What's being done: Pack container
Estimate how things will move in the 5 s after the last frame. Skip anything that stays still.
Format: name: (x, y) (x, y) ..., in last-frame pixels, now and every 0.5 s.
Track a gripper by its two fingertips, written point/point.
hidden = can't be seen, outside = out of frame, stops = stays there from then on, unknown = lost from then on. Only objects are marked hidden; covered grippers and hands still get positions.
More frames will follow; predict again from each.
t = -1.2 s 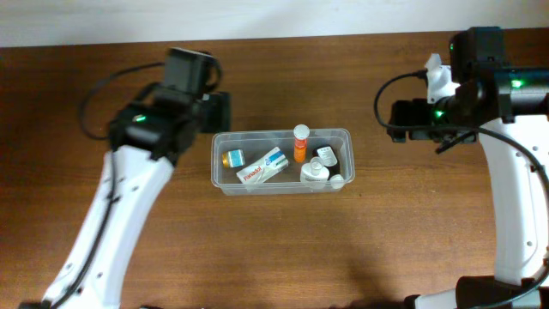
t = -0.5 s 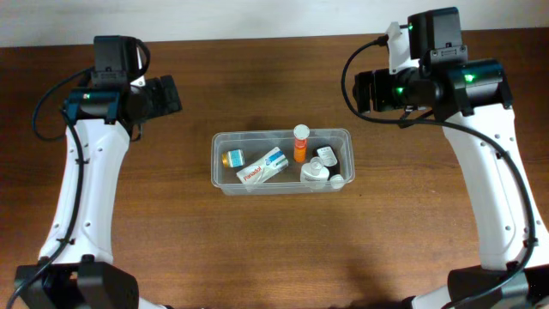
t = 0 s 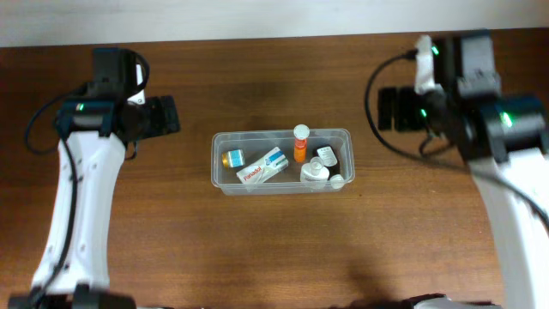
left gripper: (174, 113)/(122, 118) (170, 173)/(117, 179) (166, 188)/(112, 197) (166, 191)/(112, 201) (166, 192)/(112, 201) (166, 192)/(112, 202) (166, 192)/(112, 202) (166, 192)/(112, 202) (169, 211)/(113, 221) (168, 202)/(116, 213) (170, 191)/(120, 201)
right gripper: (381, 110)/(434, 106) (389, 199)/(443, 194) (390, 202)/(444, 198) (393, 209)/(447, 203) (385, 199)/(441, 189) (378, 190)/(434, 179) (377, 190)/(432, 179) stops

